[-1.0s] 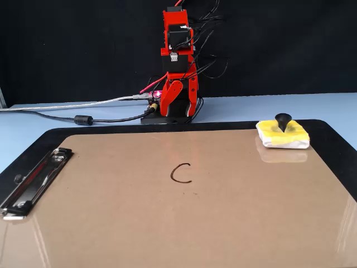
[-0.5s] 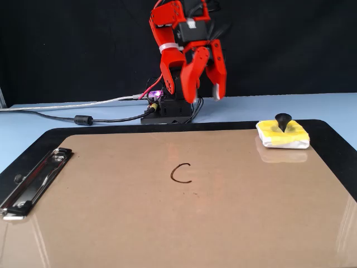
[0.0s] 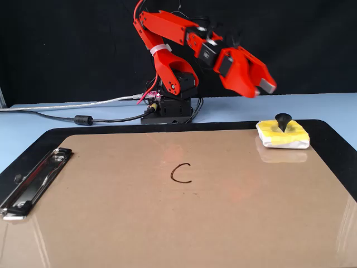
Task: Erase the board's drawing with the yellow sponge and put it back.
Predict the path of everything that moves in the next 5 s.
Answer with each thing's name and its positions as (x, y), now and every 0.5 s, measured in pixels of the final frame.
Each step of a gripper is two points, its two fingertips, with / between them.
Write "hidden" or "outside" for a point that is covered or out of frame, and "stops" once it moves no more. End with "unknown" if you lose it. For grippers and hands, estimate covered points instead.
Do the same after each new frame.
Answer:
yellow sponge with black knob: (283, 133) (283, 133) (284, 133) (284, 133) (248, 122) (183, 134) (175, 149) (175, 147) (180, 148) (189, 153) (194, 166)
red robot gripper: (254, 96)/(272, 91) (265, 108)/(278, 102) (275, 119)/(285, 112) (285, 131)/(292, 123) (245, 121)/(260, 114) (174, 129)/(193, 130) (166, 146)/(184, 148) (166, 145)/(184, 146) (171, 145)/(189, 145) (180, 151)/(198, 150) (184, 165)/(204, 163)

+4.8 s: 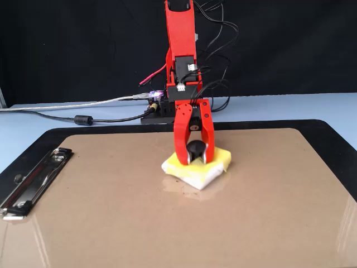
yellow sponge with black knob: (196, 165) (191, 166) (182, 169) (175, 160) (183, 152) (198, 142) (246, 122) (284, 112) (283, 125) (281, 131) (280, 135)
red robot gripper: (187, 164)/(206, 163) (181, 165)/(201, 164) (170, 167)/(190, 166) (163, 156)/(182, 156) (173, 150)/(191, 149) (190, 141)/(207, 139) (241, 120)/(257, 115) (284, 113)/(293, 104) (283, 122)/(294, 112) (282, 118)/(296, 105) (266, 100)/(285, 88)

